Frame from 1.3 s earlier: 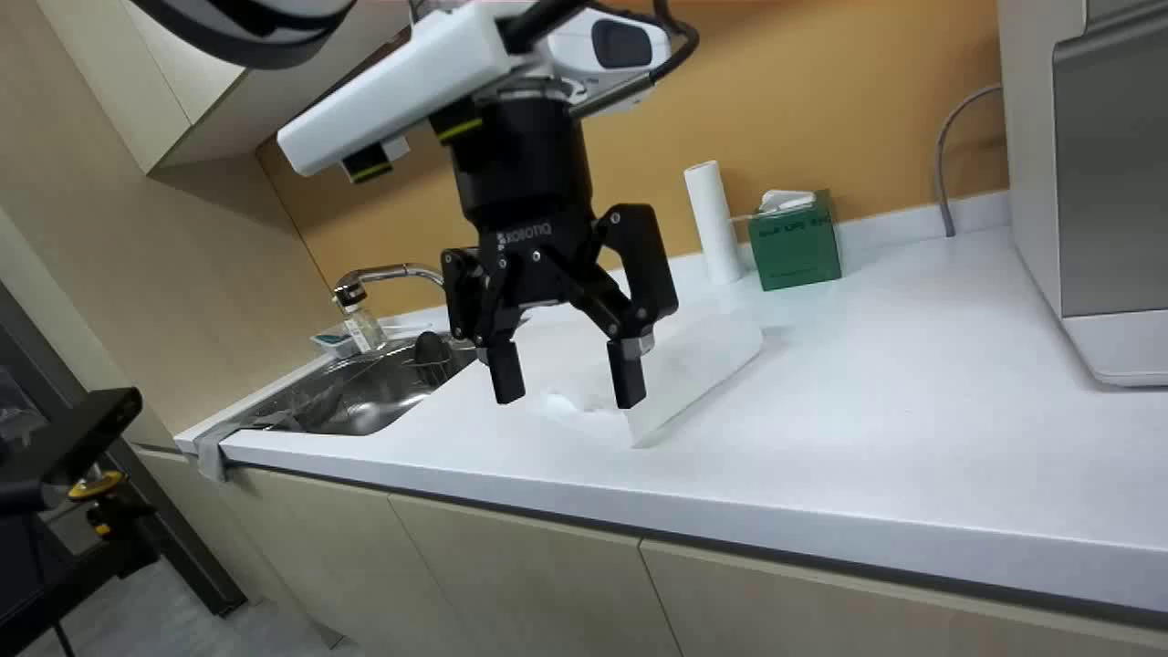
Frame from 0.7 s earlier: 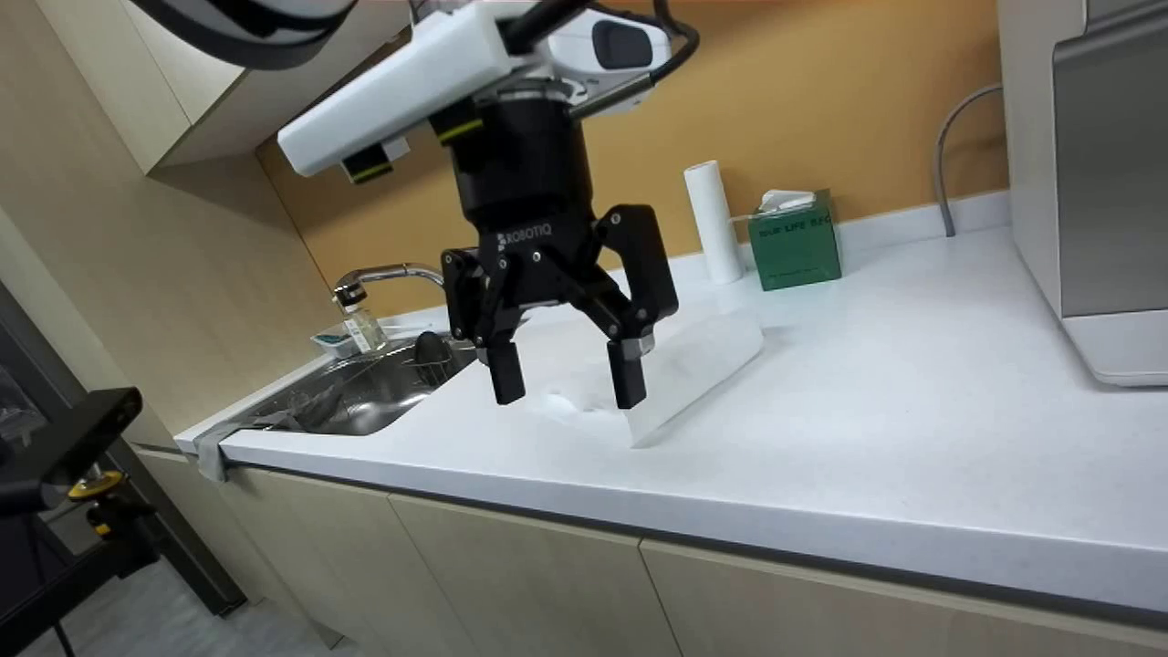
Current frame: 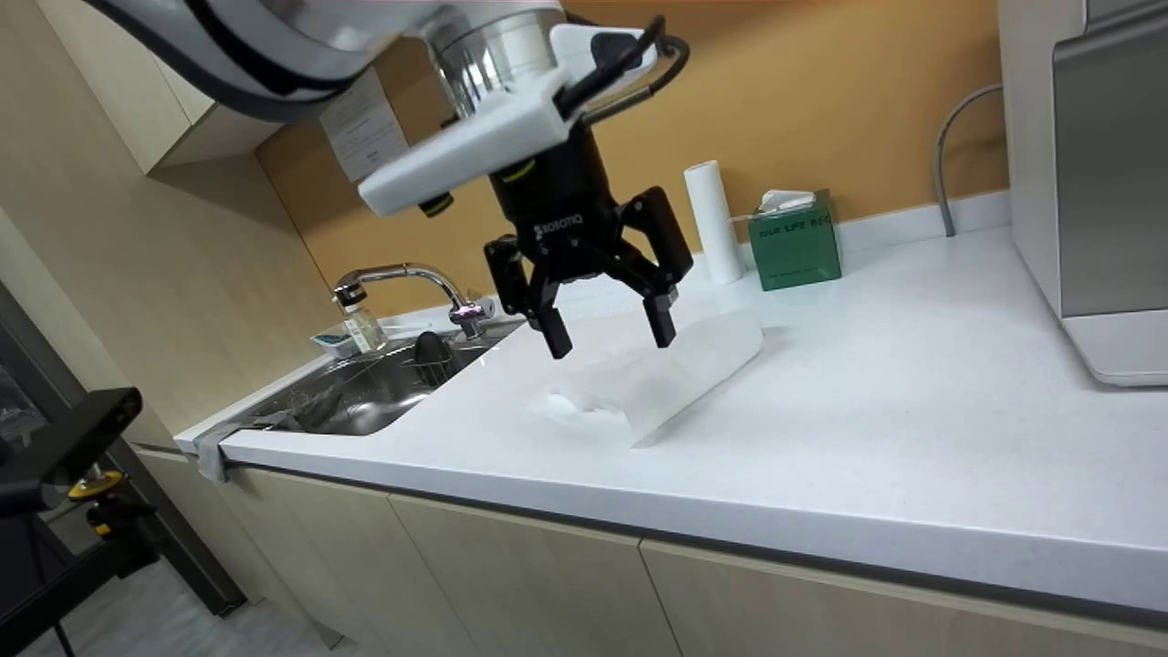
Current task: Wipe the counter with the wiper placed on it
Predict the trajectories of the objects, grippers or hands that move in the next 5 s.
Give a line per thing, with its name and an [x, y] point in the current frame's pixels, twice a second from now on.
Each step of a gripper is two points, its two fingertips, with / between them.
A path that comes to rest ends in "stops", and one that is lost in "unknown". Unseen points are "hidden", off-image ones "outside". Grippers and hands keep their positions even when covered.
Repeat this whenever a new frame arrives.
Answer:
white paper towel sheet: [652, 376] [652, 376] [652, 376] [652, 376] [651, 377] [668, 376] [706, 373] [759, 391] [766, 416] [660, 416] [712, 387]
gripper: [663, 341]/[567, 353] [674, 332]/[592, 346] [671, 329]/[592, 342] [694, 341]/[622, 352] [694, 359]/[630, 367] [679, 369]/[647, 372] [710, 372]/[708, 372] [814, 387]/[813, 387] [796, 439]/[795, 439] [668, 435]/[667, 435] [669, 396]/[668, 396]

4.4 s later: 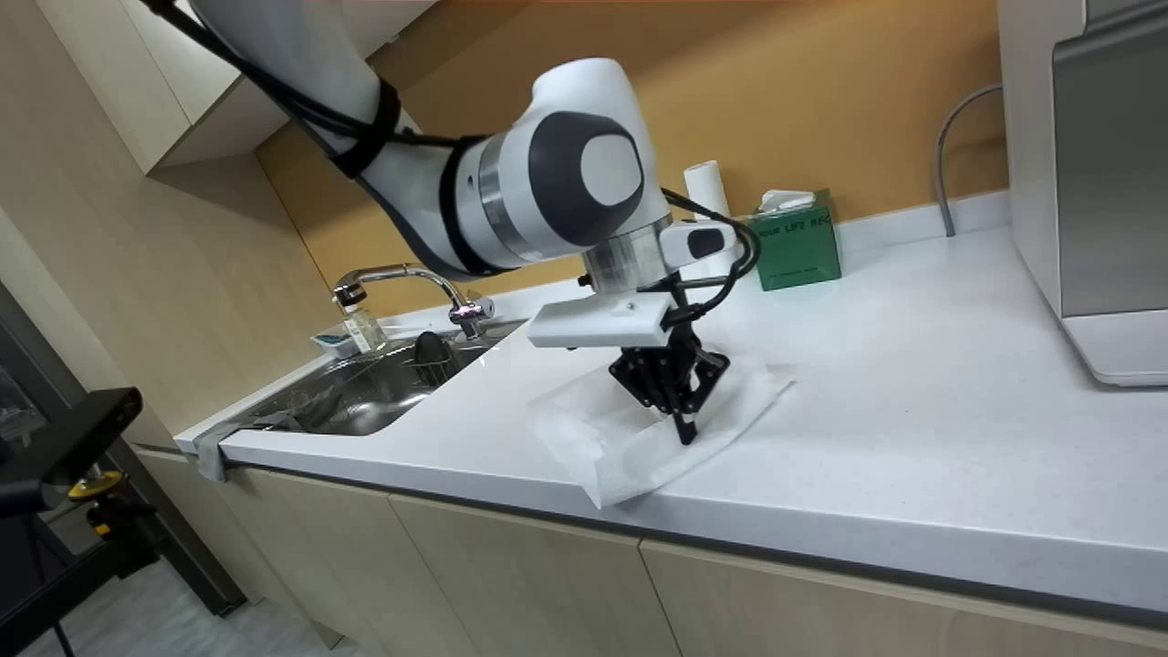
white paper towel sheet: [650, 422] [702, 393] [754, 364] [761, 358] [678, 397] [621, 414] [663, 377] [771, 339] [830, 356] [771, 394] [706, 400]
gripper: [689, 438]/[688, 438] [657, 407]/[656, 407] [749, 359]/[749, 359] [830, 362]/[829, 362] [760, 415]/[758, 415] [646, 432]/[645, 432] [690, 386]/[689, 386] [799, 338]/[798, 338] [872, 358]/[871, 358] [781, 404]/[780, 404] [715, 404]/[714, 404]

